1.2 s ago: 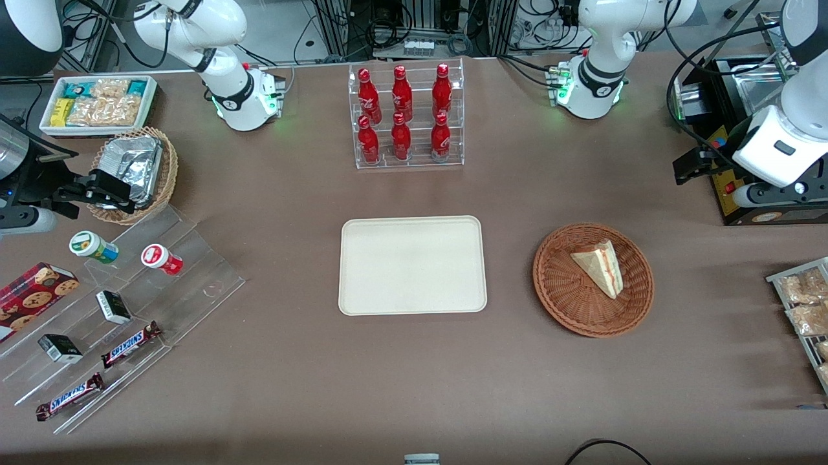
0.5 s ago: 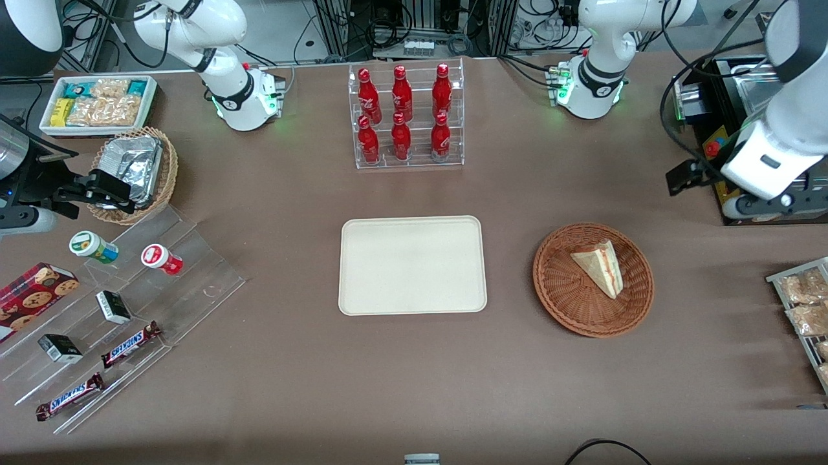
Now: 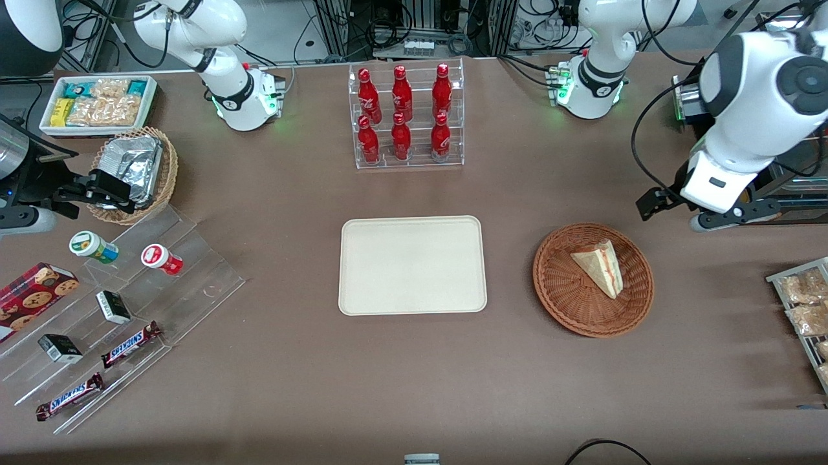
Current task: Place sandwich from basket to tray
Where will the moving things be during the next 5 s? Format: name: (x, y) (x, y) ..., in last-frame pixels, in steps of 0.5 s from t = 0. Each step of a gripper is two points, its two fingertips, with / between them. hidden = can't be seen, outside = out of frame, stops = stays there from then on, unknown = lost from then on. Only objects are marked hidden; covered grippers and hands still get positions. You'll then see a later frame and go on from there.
triangular sandwich: (600, 266) (600, 266) (600, 266) (600, 266) (600, 266) (600, 267) (610, 266) (612, 260) (581, 254) (518, 255) (472, 261)
gripper: (645, 217)/(688, 207) (629, 231)/(663, 213) (604, 242)/(635, 224) (588, 250)/(617, 232) (589, 258)/(615, 240) (595, 256)/(603, 251) (602, 256)/(606, 253) (627, 245)/(631, 241) (581, 229)/(587, 228) (516, 228)/(522, 228) (471, 234)/(477, 234)

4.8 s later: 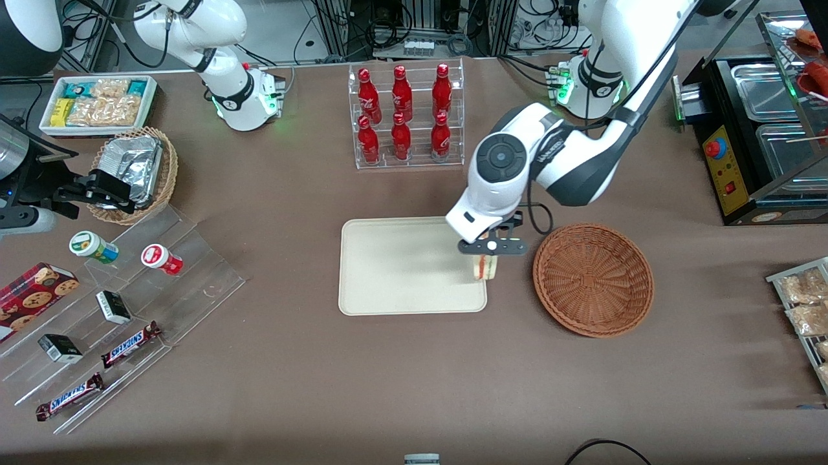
triangular sandwich: (485, 257) (456, 265) (447, 270) (441, 273) stops
gripper: (485, 231)/(490, 231) (455, 241)/(461, 241) (444, 245)/(450, 245) (439, 251)/(444, 251) (438, 255)/(443, 255) (440, 257)/(445, 257) (428, 256)/(455, 255) (420, 265)/(456, 259) (436, 263)/(476, 252) (468, 262)/(509, 244) (530, 258)/(575, 241)

